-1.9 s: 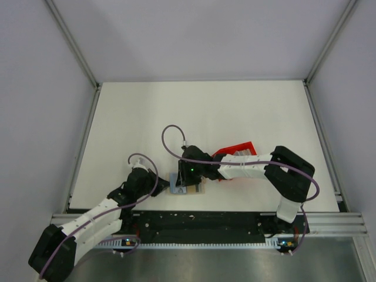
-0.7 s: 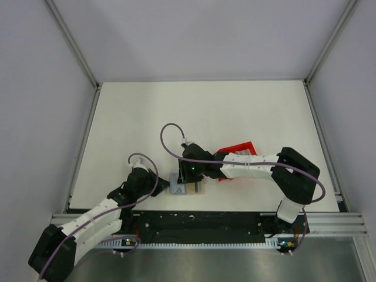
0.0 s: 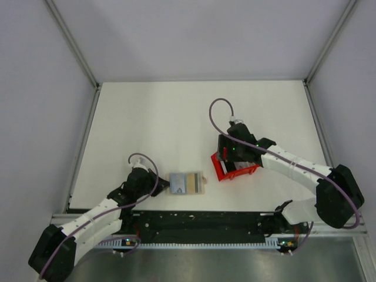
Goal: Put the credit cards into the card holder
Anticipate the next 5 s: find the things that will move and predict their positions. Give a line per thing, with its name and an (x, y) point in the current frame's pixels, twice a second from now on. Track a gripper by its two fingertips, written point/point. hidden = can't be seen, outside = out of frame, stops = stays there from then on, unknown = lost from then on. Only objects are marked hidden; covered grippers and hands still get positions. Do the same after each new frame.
red plastic card bin: (235, 162) (235, 162) (235, 162) (234, 162) (232, 162) (230, 163) (229, 163) (228, 164) (225, 164) stops
robot's right gripper: (217, 157)/(232, 157) (212, 164)/(226, 164) (211, 164)/(222, 164) (214, 163)/(220, 163) (217, 162)/(218, 162) (222, 162)/(223, 162) (221, 165)/(222, 165) (217, 165)/(217, 165) (213, 160)/(213, 160) (209, 159)/(209, 159) (210, 157)/(210, 157)

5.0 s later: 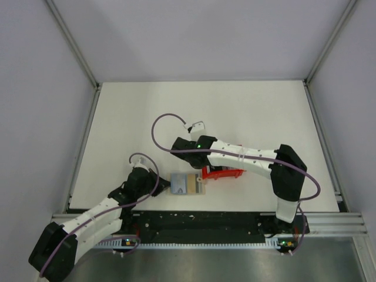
silver credit card: hidden hidden (193, 170) (193, 169) (192, 168) (190, 167) (189, 167) (188, 170) (181, 181) stops
robot's left gripper: (171, 183)/(171, 183) (171, 183)/(171, 183) (161, 187)/(170, 180) (162, 176)/(172, 170) (182, 169)/(186, 168) (185, 167)/(186, 167) (186, 167)/(186, 167) (185, 170)/(185, 170) (179, 184)/(179, 184) stops
robot's right gripper: (210, 156)/(210, 156) (201, 160)/(201, 160) (193, 170)/(194, 170) (193, 171)/(193, 171) (195, 166)/(195, 166) (192, 165)/(192, 165) (191, 164)/(191, 164) (193, 164)/(199, 165) (200, 178)/(201, 178) (197, 184)/(197, 184) (200, 187)/(200, 187)

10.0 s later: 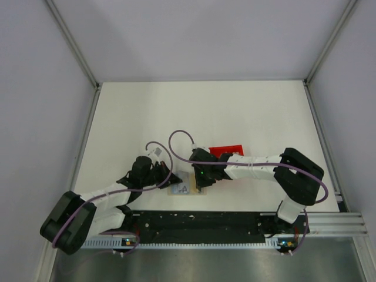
red plastic card bin: (223, 162) (223, 162) (223, 162) (223, 162) (223, 162) (223, 162) (223, 162) (230, 160) stops
robot's left gripper: (182, 180)/(182, 180) (182, 180)/(182, 180) (182, 182)/(182, 182) (183, 182)/(183, 182) (182, 184)/(182, 184) (184, 183)/(184, 183) (188, 183)/(188, 183) (186, 184)/(188, 184) (182, 185)/(186, 184) (185, 185)/(191, 184) (189, 185)/(194, 184)
robot's right gripper: (197, 186)/(197, 186) (197, 186)/(197, 186) (197, 186)/(197, 186) (197, 186)/(197, 186) (197, 186)/(197, 186) (197, 186)/(197, 186) (197, 186)/(198, 186) (207, 185)/(211, 184) (204, 186)/(207, 186) (199, 187)/(203, 187) (200, 187)/(203, 187)

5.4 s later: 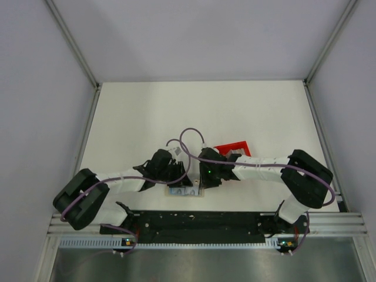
beige card holder with clear sleeves: (184, 185) (186, 185) (184, 185) (179, 185) stops
robot's left gripper: (189, 185)/(193, 185) (189, 186)/(196, 185) (186, 186)/(194, 185) (179, 185)/(192, 185) (178, 185)/(190, 184) (177, 185)/(189, 184) (178, 185)/(189, 181) (174, 185)/(186, 182) (177, 186)/(189, 183) (177, 186)/(189, 183) (180, 186)/(191, 184)
robot's right gripper: (200, 187)/(203, 187) (201, 188)/(205, 187) (199, 187)/(203, 187) (198, 187)/(202, 186) (193, 184)/(194, 184) (189, 184)/(190, 184) (187, 186)/(187, 186) (187, 186)/(187, 186) (193, 182)/(194, 182) (200, 186)/(201, 186) (195, 188)/(196, 188)

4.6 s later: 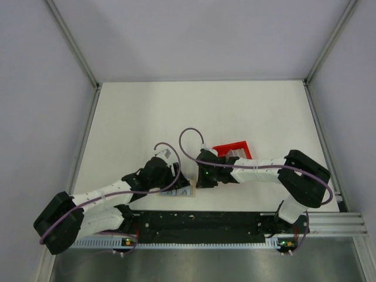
robot's left gripper: (178, 186)/(189, 183) (180, 186)/(190, 184) (174, 179)/(188, 177) (151, 184)/(168, 178) (147, 189)/(164, 180) (149, 190)/(164, 182) (153, 191)/(166, 184) (157, 191)/(163, 189) (163, 189)/(163, 189) (156, 189)/(163, 186) (156, 190)/(166, 186)
robot's right gripper: (197, 187)/(198, 187) (195, 188)/(196, 188) (197, 181)/(204, 180) (187, 180)/(198, 175) (185, 180)/(196, 175) (194, 179)/(197, 178) (203, 181)/(204, 181) (208, 183)/(209, 183) (206, 184)/(206, 184) (204, 179)/(206, 179) (187, 179)/(188, 178)

